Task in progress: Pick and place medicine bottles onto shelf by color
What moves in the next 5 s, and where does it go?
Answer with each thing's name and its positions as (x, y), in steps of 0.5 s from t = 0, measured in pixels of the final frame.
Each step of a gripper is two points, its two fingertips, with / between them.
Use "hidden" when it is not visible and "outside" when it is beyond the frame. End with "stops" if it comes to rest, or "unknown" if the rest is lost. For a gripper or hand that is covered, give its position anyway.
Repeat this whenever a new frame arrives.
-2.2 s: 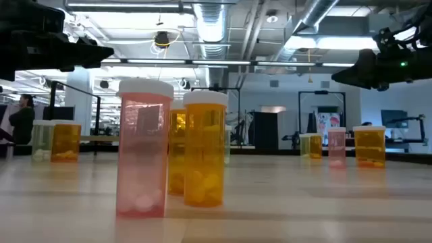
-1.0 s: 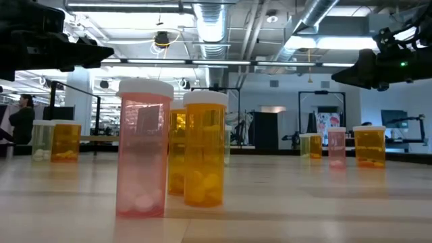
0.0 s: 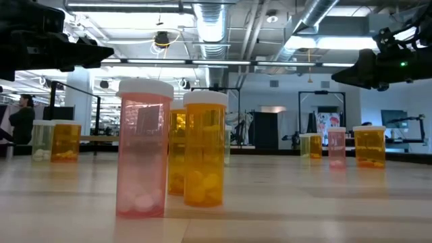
robot's left gripper: (113, 53)/(103, 52) (113, 53)/(103, 52) (113, 53)/(103, 52) (113, 53)/(103, 52) (114, 54)/(104, 53) (114, 54)/(105, 53) (114, 50)/(105, 50) (109, 19)/(100, 17) (115, 26)/(109, 22) (118, 34)/(116, 28) (119, 53)/(120, 47)

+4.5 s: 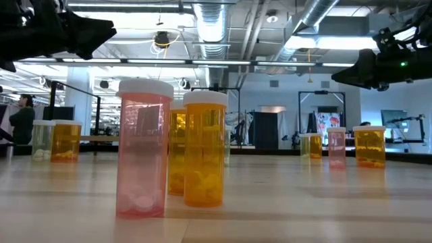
robot's left gripper: (118, 34)/(116, 28) (119, 53)/(120, 47) (120, 47)/(121, 40) (142, 65)/(145, 59) (143, 103)/(147, 98) (110, 120)/(114, 116) (95, 126)/(101, 123) (85, 128)/(97, 124) (75, 128)/(85, 124) (77, 128)/(89, 123) (82, 127)/(92, 124)

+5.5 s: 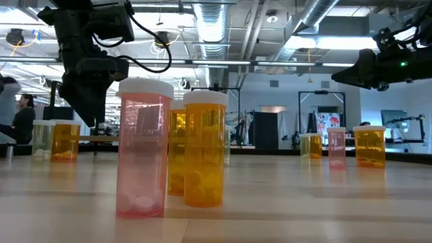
wide amber pill bottle: (66, 141) (65, 141) (65, 141) (64, 141) (70, 136) (78, 130) (99, 116) (115, 117) (115, 122) (115, 125) (115, 125)
robot's left gripper: (92, 126)/(101, 122) (70, 128)/(83, 122) (66, 132)/(79, 127) (64, 139)/(75, 135) (64, 139)/(73, 135) (83, 127)/(90, 122) (103, 115)/(108, 113) (116, 117)/(122, 116) (113, 121)/(120, 120) (112, 125)/(120, 125) (109, 125)/(119, 126)

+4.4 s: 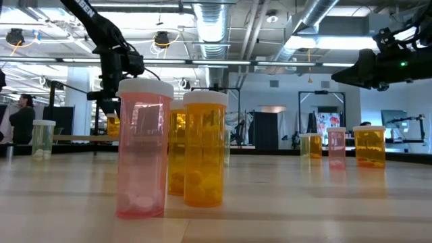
robot's left gripper: (112, 125)/(120, 125) (109, 125)/(119, 126) (111, 124)/(122, 125) (108, 124)/(120, 125) (108, 124)/(121, 125) (109, 122)/(124, 124) (116, 113)/(130, 115) (141, 92)/(153, 91) (165, 82)/(175, 77) (135, 89)/(135, 82) (67, 109)/(74, 104)

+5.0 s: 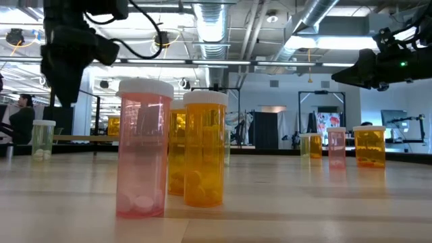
pale green pill bottle: (43, 140) (43, 140) (43, 140) (43, 140) (43, 140) (43, 140) (48, 140) (86, 122) hidden hidden hidden
robot's left gripper: (67, 109)/(74, 104) (58, 121)/(72, 118) (45, 129)/(62, 124) (45, 129)/(62, 125) (39, 139)/(53, 139) (39, 139)/(46, 139) (47, 139)/(51, 138) (92, 116)/(96, 115) (121, 111)/(125, 109) (130, 118)/(134, 118) (137, 121)/(141, 121)

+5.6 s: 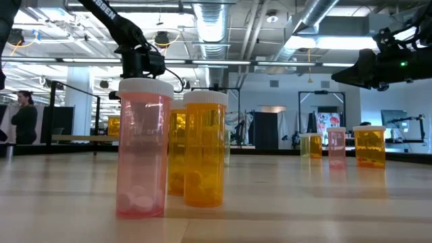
robot's left gripper: (134, 123)/(138, 123) (133, 122)/(137, 123) (132, 123)/(136, 123) (131, 124)/(136, 125) (132, 132)/(138, 132) (132, 131)/(137, 132) (134, 131)/(139, 131) (132, 131)/(140, 131) (134, 125)/(143, 125) (138, 112)/(148, 112) (162, 88)/(170, 87)

